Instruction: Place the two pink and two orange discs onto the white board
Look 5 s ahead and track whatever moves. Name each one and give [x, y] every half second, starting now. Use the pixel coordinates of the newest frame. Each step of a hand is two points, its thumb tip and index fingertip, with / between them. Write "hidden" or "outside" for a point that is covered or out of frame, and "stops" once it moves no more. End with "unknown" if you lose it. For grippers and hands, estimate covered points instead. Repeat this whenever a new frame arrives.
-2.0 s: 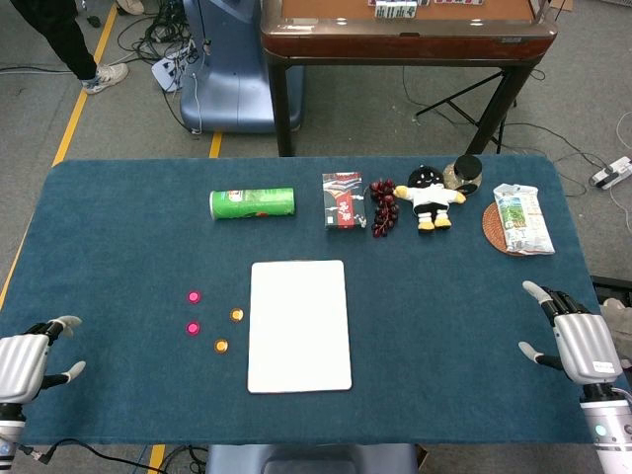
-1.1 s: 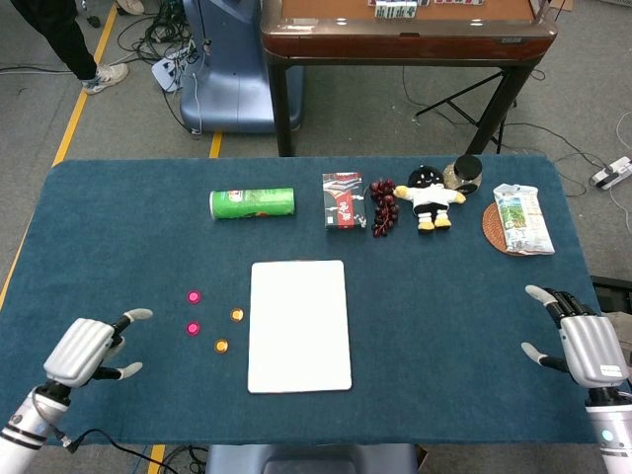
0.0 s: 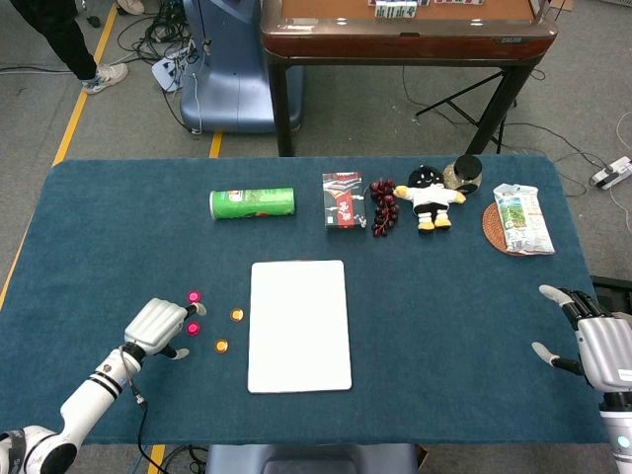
pink disc: [193, 328] [193, 328] [193, 328] [193, 328] [193, 328] [193, 328] [193, 326] [196, 327] [200, 325] [224, 323] [248, 337]
left robot hand: [188, 352]/[203, 313] [186, 346]/[199, 311] [188, 340]/[196, 313] [187, 337]/[195, 314] [188, 337]/[195, 316] [189, 336]/[194, 317] [189, 333]/[194, 317] [191, 333]/[196, 318] [195, 332]/[200, 316] [218, 331]/[225, 313] [242, 344]/[252, 327]

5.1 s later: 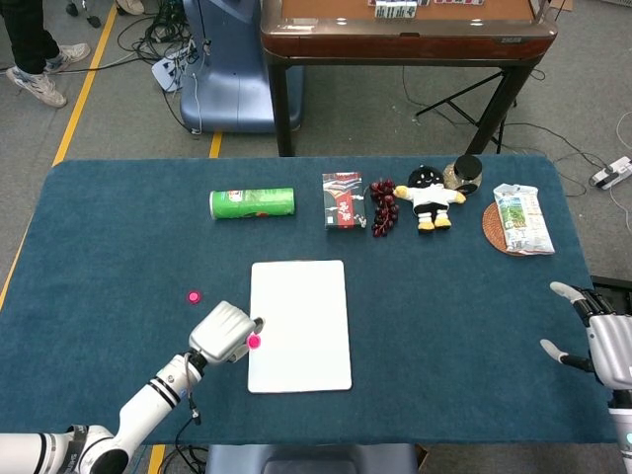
pink disc: [253, 341] [260, 354] [265, 364] stops
left robot hand: [247, 348]/[257, 331] [253, 360]/[264, 343] [257, 370]/[271, 354] [255, 369]/[278, 342] [226, 334]/[243, 308] [194, 309]/[205, 285] [192, 307]/[200, 286] stops

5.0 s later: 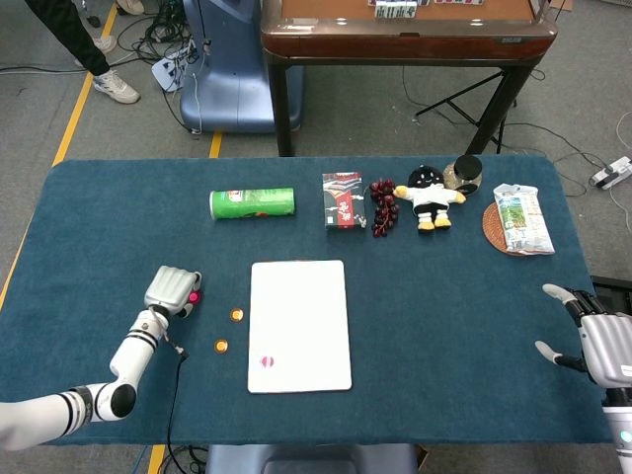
pink disc: [194, 296] [195, 296] [212, 307] [245, 326] [260, 334] stops
left robot hand: [191, 305]/[196, 287] [193, 305]/[197, 287] [209, 315]/[217, 297] [242, 334]/[251, 316] [255, 342]/[266, 324] [256, 343]/[268, 325] [257, 345]/[271, 326] [255, 346]/[272, 322] [239, 351]/[256, 323] [229, 358]/[246, 333] [223, 359]/[240, 336]
right robot hand: [536, 343]/[544, 286] [536, 343]/[544, 286] [537, 343]/[544, 286] [543, 342]/[552, 286] [548, 342]/[559, 284] [550, 342]/[561, 284] [550, 342]/[562, 284] [549, 342]/[560, 284] [546, 342]/[556, 285] stops

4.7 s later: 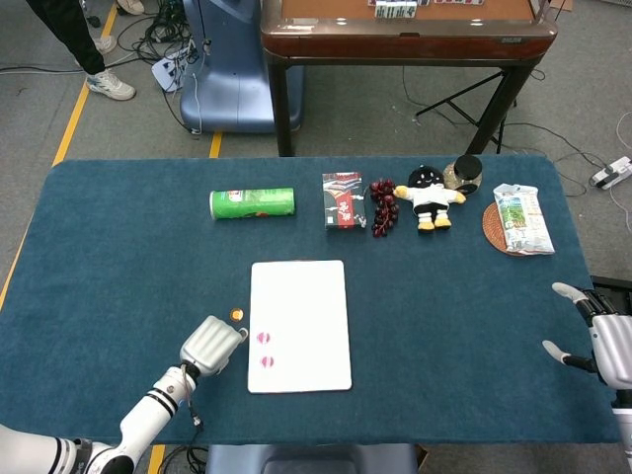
orange disc: hidden hidden [221, 346] [221, 346] [222, 346] [225, 339] [238, 322] [259, 309] [279, 302] [293, 304] [298, 305]
left robot hand: [226, 360]/[244, 337] [221, 359]/[237, 335] [218, 356]/[232, 335] [216, 353]/[227, 335] [216, 353]/[226, 336] [220, 347]/[229, 329] [233, 330]/[241, 312] [253, 316]/[261, 299] [273, 310]/[282, 292] [286, 310]/[299, 285] [283, 312]/[299, 281]
right robot hand: [544, 342]/[553, 285] [543, 342]/[553, 285] [541, 342]/[550, 285] [540, 342]/[549, 286] [540, 343]/[549, 286] [540, 343]/[548, 286] [543, 342]/[551, 285] [551, 341]/[562, 284] [560, 340]/[575, 283] [566, 340]/[582, 282] [565, 340]/[581, 282]

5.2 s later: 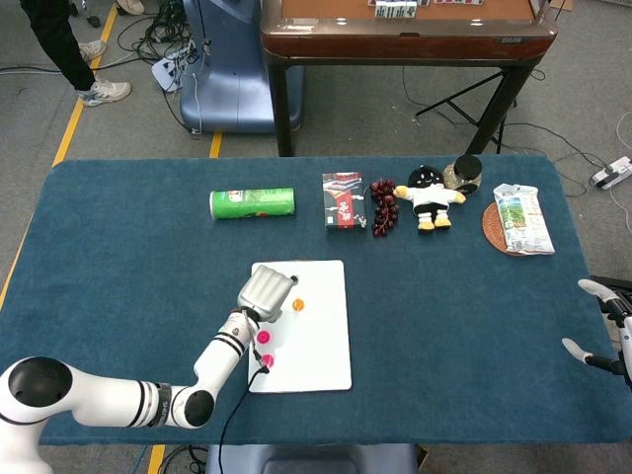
orange disc: hidden hidden hidden hidden [236, 314] [236, 314] [236, 314] [236, 314] [236, 315] [240, 315] [254, 317]
left robot hand: [279, 313]/[295, 281] [250, 327]/[265, 298] [237, 329]/[250, 301] [238, 327]/[251, 300] [237, 326]/[249, 300] [235, 325]/[246, 302] [232, 325]/[242, 303] [233, 324]/[241, 304] [233, 323]/[241, 305] [236, 323]/[244, 305] [250, 326]/[258, 308]
right robot hand: [564, 340]/[580, 282] [555, 341]/[568, 283] [551, 342]/[563, 283] [552, 342]/[564, 283] [553, 341]/[565, 283] [552, 342]/[565, 283] [552, 342]/[564, 283] [552, 342]/[564, 283] [552, 342]/[564, 283] [553, 340]/[566, 283] [557, 339]/[571, 282]

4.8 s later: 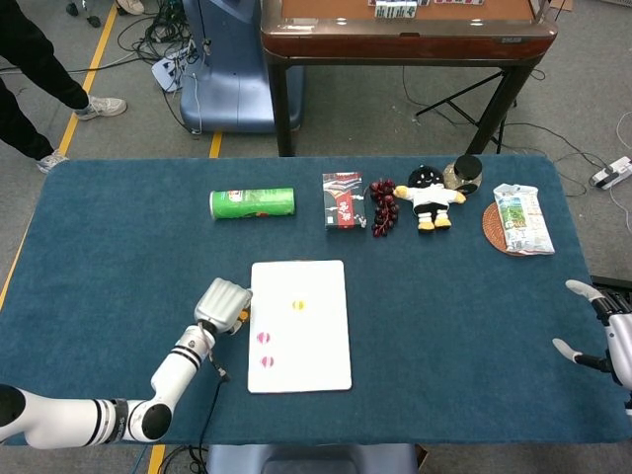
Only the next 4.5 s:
orange disc: [243, 315] [271, 321] [290, 325] [297, 325] [301, 323] stops
left robot hand: [239, 323]/[247, 305] [266, 330]/[276, 311] [285, 334]/[294, 316] [292, 333]/[302, 315] [296, 331]/[306, 313] [295, 329]/[309, 304] [279, 325]/[298, 289] [208, 326]/[222, 284] [119, 335]/[122, 292] [67, 345]/[65, 306]
right robot hand: [554, 340]/[567, 282] [562, 339]/[577, 281] [572, 338]/[590, 280] [577, 337]/[597, 279] [578, 337]/[598, 278] [577, 337]/[598, 278] [573, 338]/[592, 279] [559, 338]/[573, 281] [543, 339]/[552, 283] [538, 339]/[545, 282]

